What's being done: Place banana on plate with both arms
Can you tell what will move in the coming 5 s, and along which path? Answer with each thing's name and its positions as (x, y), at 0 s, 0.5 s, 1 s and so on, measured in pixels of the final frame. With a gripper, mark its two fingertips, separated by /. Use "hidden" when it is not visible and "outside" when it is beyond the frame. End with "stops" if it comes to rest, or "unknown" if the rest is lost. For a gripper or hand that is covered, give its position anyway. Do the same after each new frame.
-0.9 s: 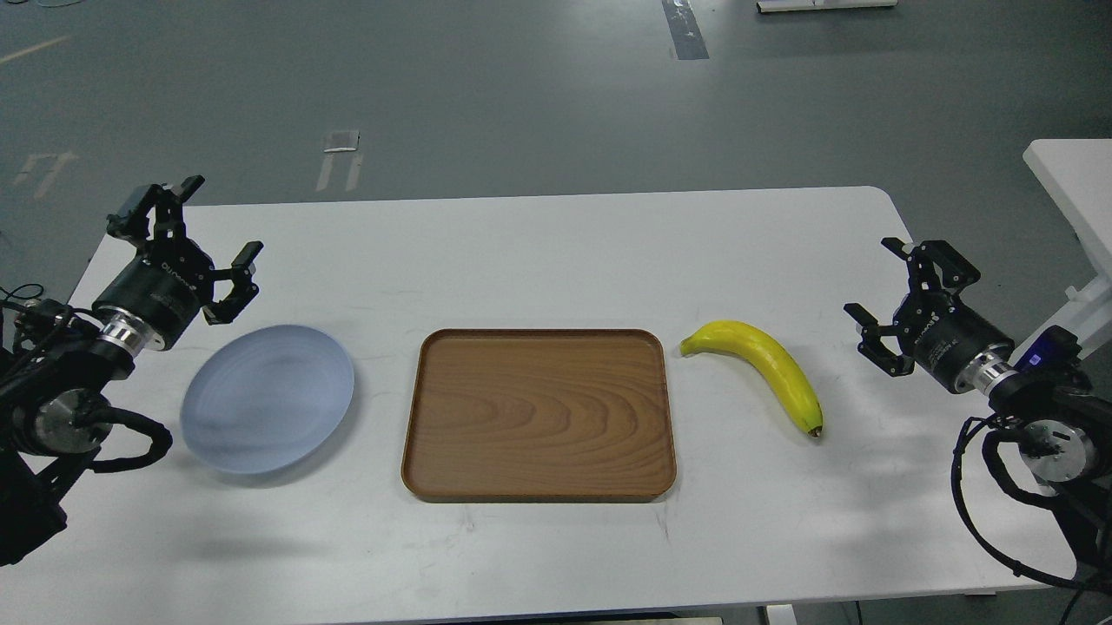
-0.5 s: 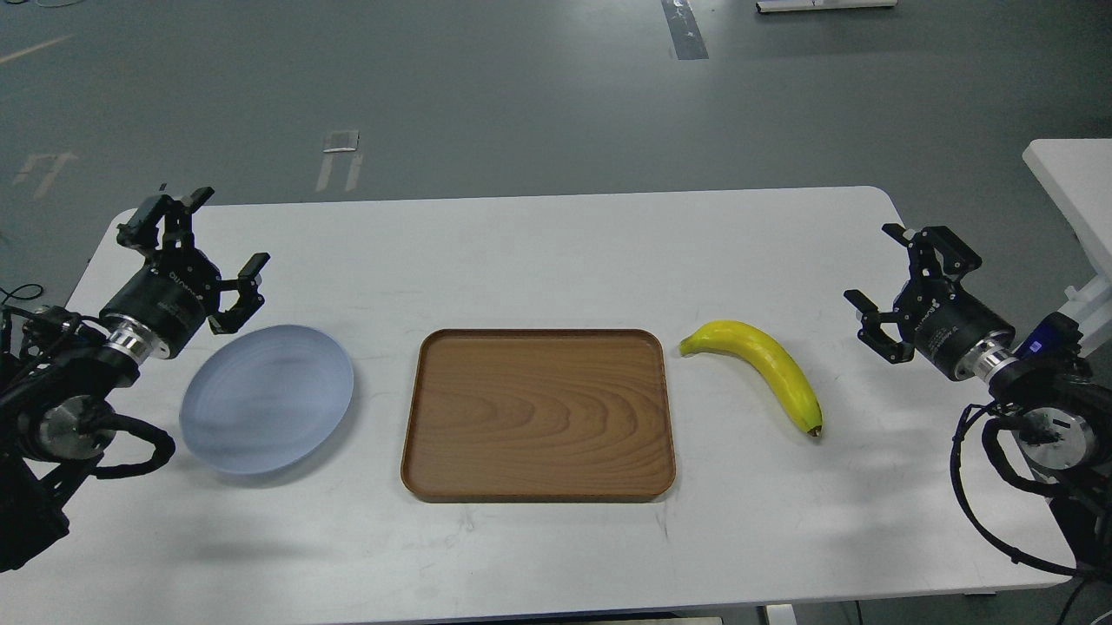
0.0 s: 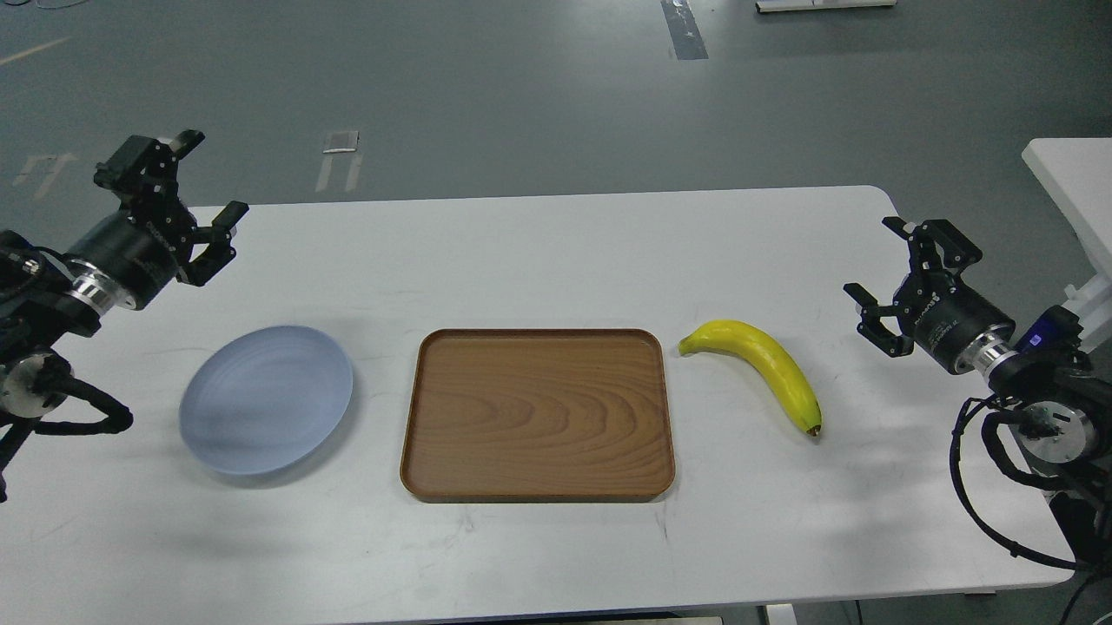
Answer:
light blue plate: (268, 399) (268, 399) (268, 399) (268, 399) (266, 401) (284, 379) (437, 321) (575, 351) (602, 386) (585, 403) (582, 409)
robot's left gripper: (189, 127)/(234, 194) (312, 246)/(270, 251) (239, 341)/(182, 333) (214, 382)/(161, 377) (199, 398)/(199, 398) (212, 367)/(212, 367) (360, 260)/(360, 260) (551, 308)/(551, 308) (549, 339)/(549, 339) (536, 354)/(536, 354) (554, 354)/(507, 332)
robot's right gripper: (894, 217)/(855, 279) (897, 197)/(856, 259) (895, 194)/(854, 256) (894, 194)/(853, 257) (894, 198)/(853, 260) (894, 198)/(853, 260) (901, 194)/(860, 257) (902, 194)/(861, 257) (913, 196)/(872, 259) stops

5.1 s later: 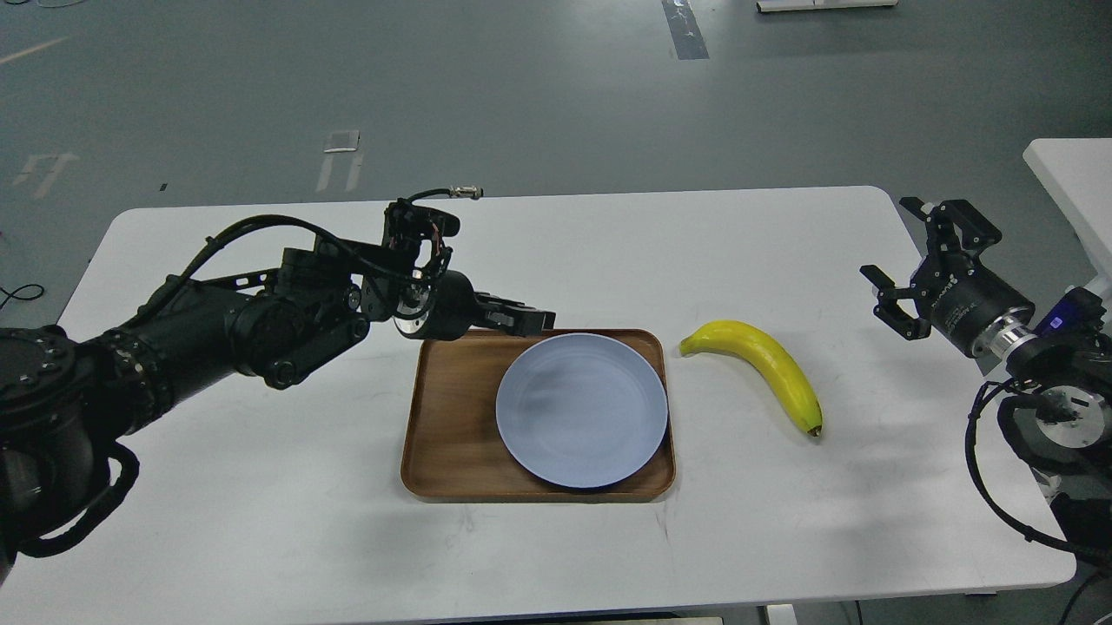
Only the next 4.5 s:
yellow banana: (764, 365) (764, 365) (764, 365) (764, 365) (764, 365) (767, 363) (753, 347) (657, 326) (610, 359) (593, 368)
robot's left gripper: (559, 333)/(511, 316) (412, 106)/(423, 173) (246, 166)/(294, 225) (248, 159)/(299, 218) (246, 158)/(297, 217) (245, 156)/(297, 216) (250, 153)/(301, 213) (264, 151)/(314, 210) stops
robot's right gripper: (913, 198)/(872, 261) (914, 199)/(873, 262) (864, 164)/(858, 227) (747, 293)/(797, 285) (758, 376)/(807, 351) (775, 381)/(786, 374) (819, 326)/(824, 324) (679, 318)/(685, 314) (621, 383)/(631, 376) (602, 387)/(621, 373)

